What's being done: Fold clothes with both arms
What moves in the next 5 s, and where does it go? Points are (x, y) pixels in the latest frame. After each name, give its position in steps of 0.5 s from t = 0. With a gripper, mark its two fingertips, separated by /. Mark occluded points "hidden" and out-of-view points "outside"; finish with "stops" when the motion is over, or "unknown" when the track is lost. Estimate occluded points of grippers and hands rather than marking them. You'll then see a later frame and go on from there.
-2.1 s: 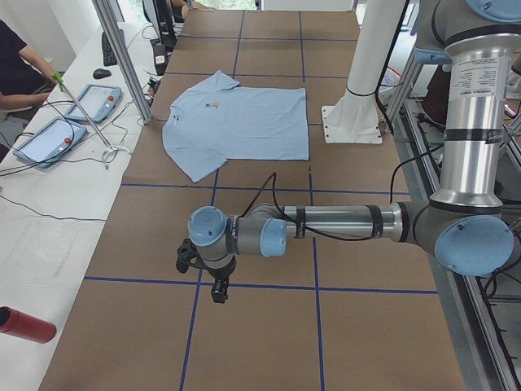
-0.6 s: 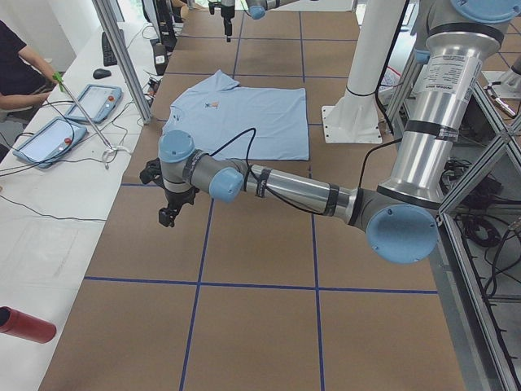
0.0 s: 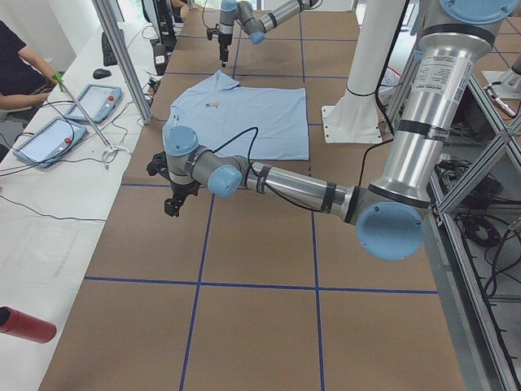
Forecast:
robot's left gripper: (177, 214)/(194, 195) (176, 211)/(194, 193) (176, 210)/(194, 192) (176, 209)/(194, 191) (176, 209)/(193, 191) (174, 209)/(192, 190) (173, 206)/(190, 188) (175, 195)/(188, 176) (202, 181)/(205, 162) (207, 177)/(208, 160) (200, 183)/(201, 167)
robot's right gripper: (224, 69)/(222, 62) (220, 74)/(218, 67) (220, 75)/(219, 71) (218, 74)/(218, 74) (216, 81)/(216, 81) (210, 100)/(210, 100) (202, 104)/(202, 101) (199, 100)/(201, 91) (210, 74)/(213, 66) (225, 54)/(226, 45) (229, 50)/(230, 41)

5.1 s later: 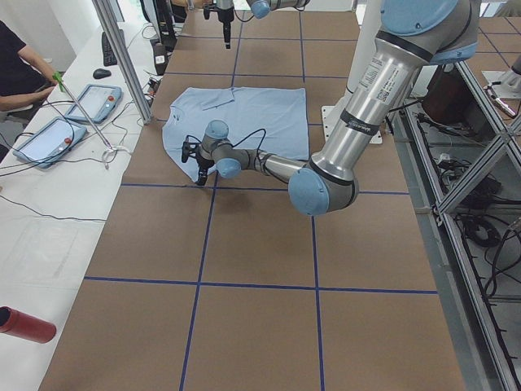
robot's left gripper: (199, 184)/(201, 168) (197, 186)/(198, 171) (196, 184)/(197, 174) (195, 174)/(195, 173) (192, 153)/(192, 153) (194, 126)/(194, 126) (193, 130)/(193, 127) (202, 129)/(201, 113) (226, 135)/(226, 119) (246, 130)/(248, 113) (248, 127)/(250, 109)
robot's right gripper: (229, 50)/(230, 41) (229, 50)/(230, 41) (229, 50)/(230, 41) (229, 51)/(230, 42) (230, 51)/(230, 42) (231, 52)/(231, 43) (231, 53)/(232, 44) (238, 60)/(239, 52) (265, 76)/(266, 67) (291, 93)/(292, 85) (298, 95)/(299, 86)

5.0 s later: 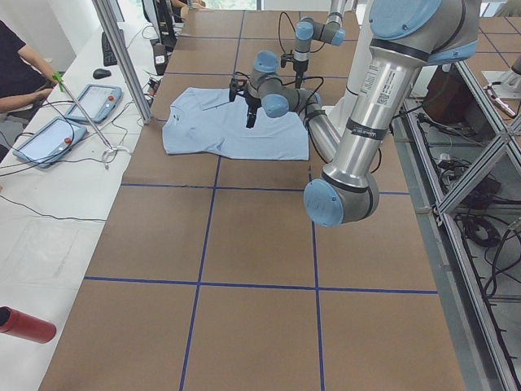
robot's left gripper: (248, 127)/(250, 109) (248, 123)/(250, 106) (248, 122)/(251, 104) (248, 123)/(251, 105) (272, 137)/(272, 120) (304, 152)/(299, 137) (309, 161)/(303, 147) (308, 163)/(303, 150) (308, 163)/(303, 152) (306, 161)/(304, 156) (305, 155)/(305, 154)
robot's right gripper: (298, 95)/(299, 86) (300, 95)/(302, 86) (302, 94)/(303, 89) (302, 92)/(302, 92) (301, 85)/(301, 85) (298, 82)/(298, 82) stops

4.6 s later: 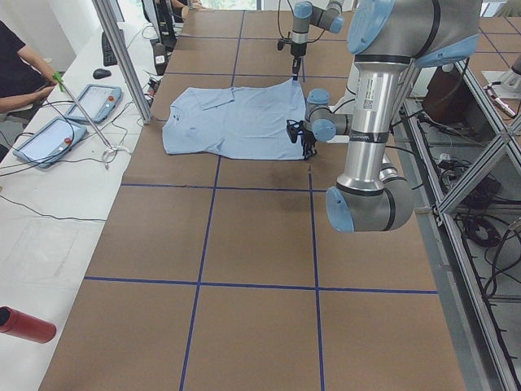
light blue t-shirt: (239, 121) (245, 120) (252, 118) (259, 117) (267, 118) (267, 120) (257, 121) (250, 122) (248, 123) stops
robot's left gripper: (306, 160)/(304, 156) (305, 154)/(305, 154) (312, 137)/(312, 137) (336, 121)/(336, 121) (349, 117)/(349, 116) (321, 115)/(321, 114) (294, 123)/(294, 123) (257, 129)/(257, 129) (232, 145)/(232, 145) (229, 151)/(229, 150) (227, 146)/(227, 146)
robot's right gripper: (295, 81)/(296, 81) (295, 79)/(295, 79) (300, 75)/(300, 75) (322, 66)/(322, 66) (323, 60)/(323, 60) (295, 63)/(295, 63) (263, 66)/(263, 65) (243, 69)/(243, 68) (230, 74)/(230, 73) (226, 75)/(226, 75) (223, 76)/(223, 76)

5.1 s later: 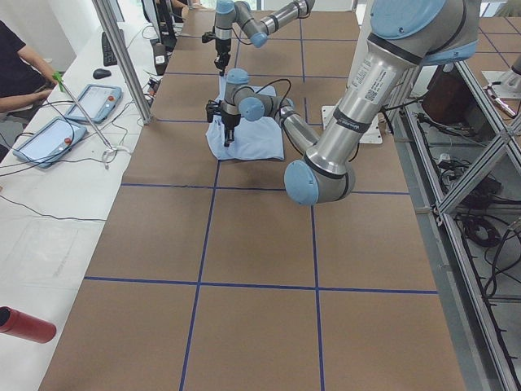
light blue t-shirt: (246, 123) (246, 124) (246, 125) (246, 125) (246, 124) (246, 124) (246, 124) (261, 118) (276, 112) stops
robot's left gripper: (227, 146)/(227, 146) (226, 148)/(226, 146) (227, 144)/(226, 132) (229, 140)/(228, 125) (230, 139)/(228, 125) (230, 139)/(228, 125) (230, 139)/(229, 125) (230, 140)/(229, 126) (232, 142)/(230, 128) (253, 136)/(249, 121) (288, 140)/(278, 128)
robot's right gripper: (223, 77)/(223, 77) (223, 79)/(225, 78) (229, 77)/(235, 72) (260, 81)/(264, 74) (266, 91)/(269, 84) (269, 93)/(270, 89) (275, 87)/(275, 87) (308, 83)/(308, 83) (324, 84)/(323, 83) (302, 75)/(304, 71) (283, 65)/(286, 62)

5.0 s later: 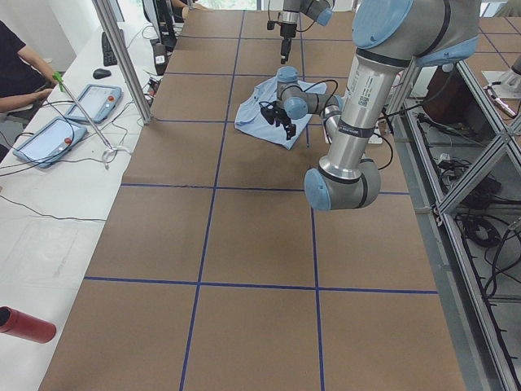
light blue t-shirt: (278, 111) (278, 111) (278, 111) (278, 111) (277, 111) (273, 113) (265, 115) (254, 118) (246, 120) (240, 122) (240, 123)
robot's left gripper: (287, 140)/(277, 127) (299, 144)/(288, 133) (295, 147)/(285, 138) (292, 148)/(287, 143) (287, 145)/(287, 144) (268, 144)/(267, 144) (238, 141)/(238, 140) (212, 139)/(212, 139) (194, 135)/(194, 134) (187, 138)/(186, 136) (189, 141)/(187, 128)
robot's right gripper: (283, 65)/(286, 62) (280, 68)/(283, 65) (280, 68)/(283, 66) (279, 69)/(282, 67) (279, 69)/(282, 67) (279, 69)/(282, 66) (279, 69)/(282, 66) (278, 71)/(281, 68) (277, 72)/(280, 69) (275, 73)/(278, 70) (271, 76)/(273, 72)

